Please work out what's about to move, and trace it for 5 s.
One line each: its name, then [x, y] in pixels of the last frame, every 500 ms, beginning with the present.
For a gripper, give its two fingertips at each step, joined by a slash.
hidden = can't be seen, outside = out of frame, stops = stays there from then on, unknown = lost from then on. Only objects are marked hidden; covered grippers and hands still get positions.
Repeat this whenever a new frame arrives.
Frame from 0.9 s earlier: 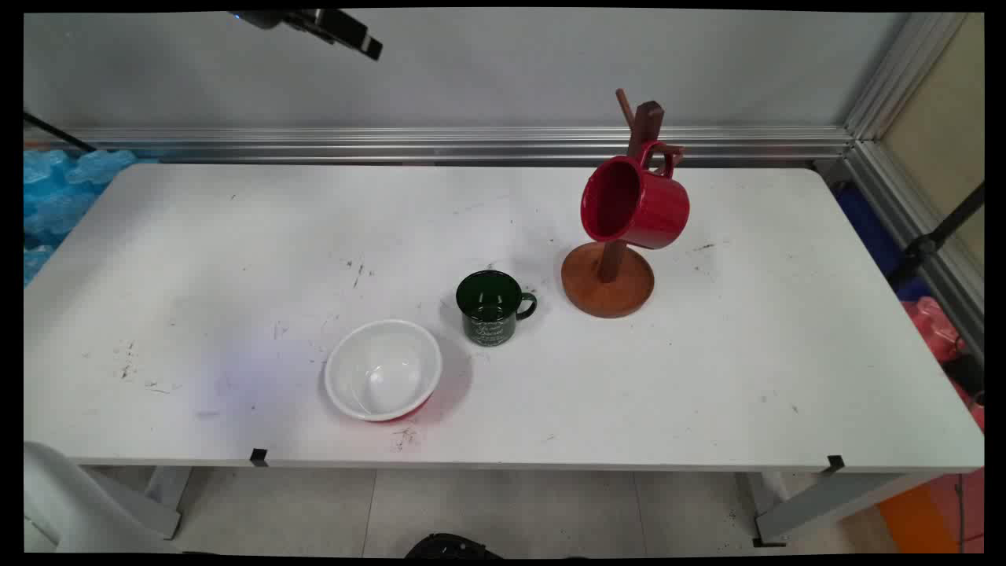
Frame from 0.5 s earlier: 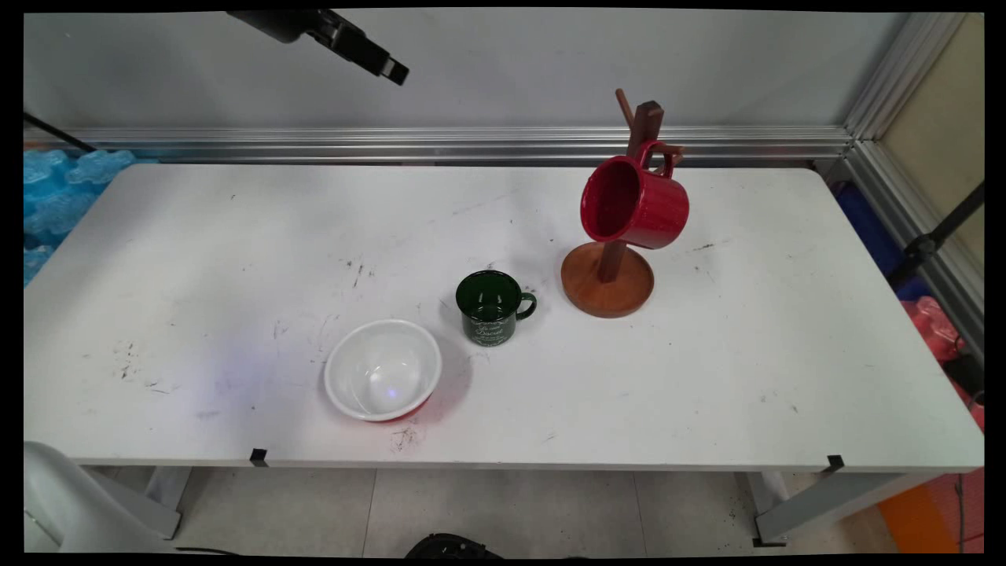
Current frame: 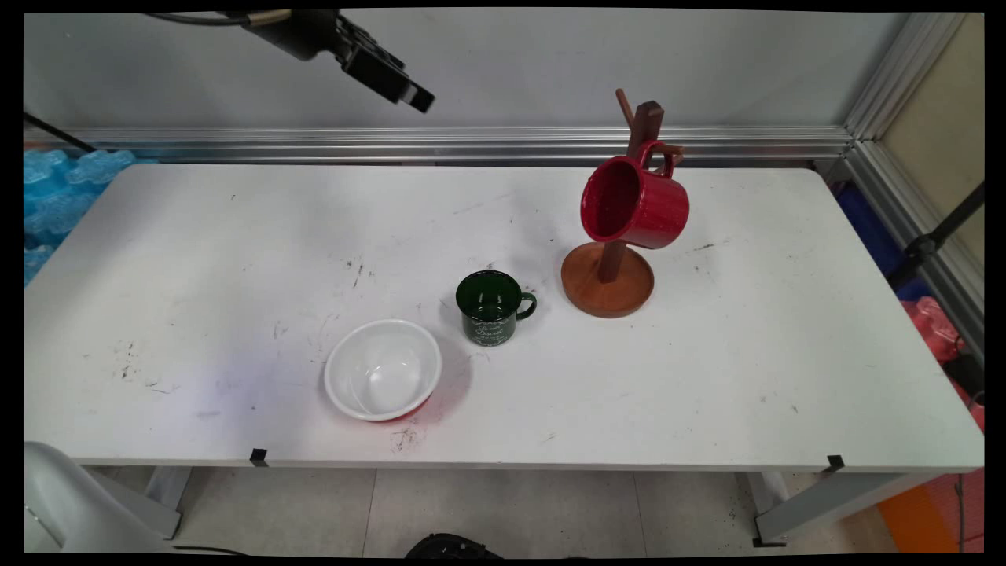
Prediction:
black robot gripper: [429, 104]/[401, 68] [466, 142]/[446, 96] [527, 166]/[505, 116] [588, 186]/[561, 138] [645, 208]/[611, 164] [677, 232]/[638, 187] [689, 244]/[646, 198] [682, 243]/[652, 208] [670, 235]/[658, 220] [668, 234]/[658, 221] [681, 226]/[670, 213]

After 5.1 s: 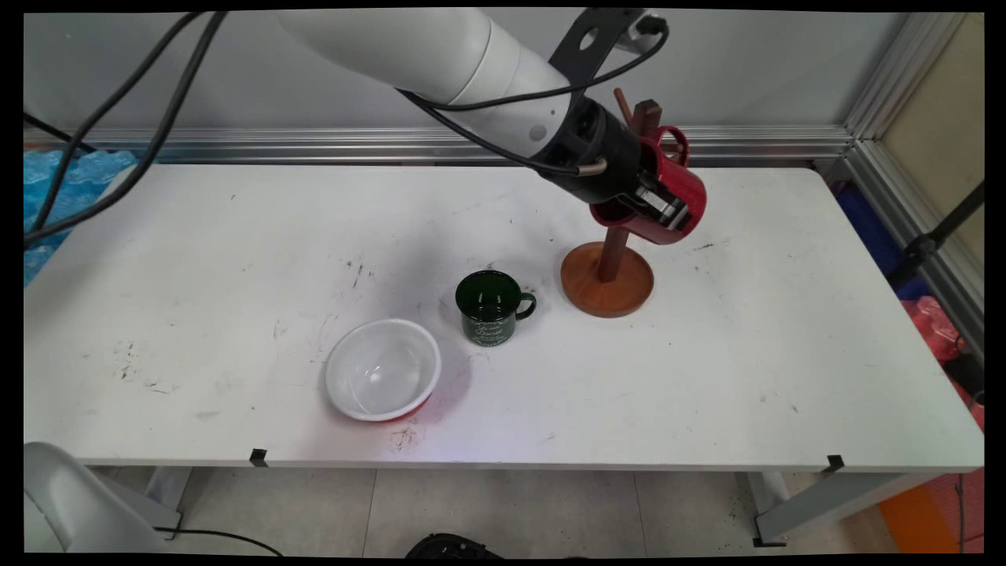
red mug: [651, 190] [662, 194] [637, 203] [561, 204] [470, 172] [419, 152] [407, 150] [412, 168] [422, 190] [430, 208] [435, 216]
black robot gripper: [685, 223]/[674, 211] [696, 229]/[685, 216] [671, 243]/[662, 229] [591, 248]/[585, 234] [495, 214]/[490, 201] [440, 190]/[437, 179] [425, 186]/[422, 174] [428, 199]/[425, 188] [436, 218]/[433, 207] [443, 232]/[440, 221] [446, 238]/[443, 227]

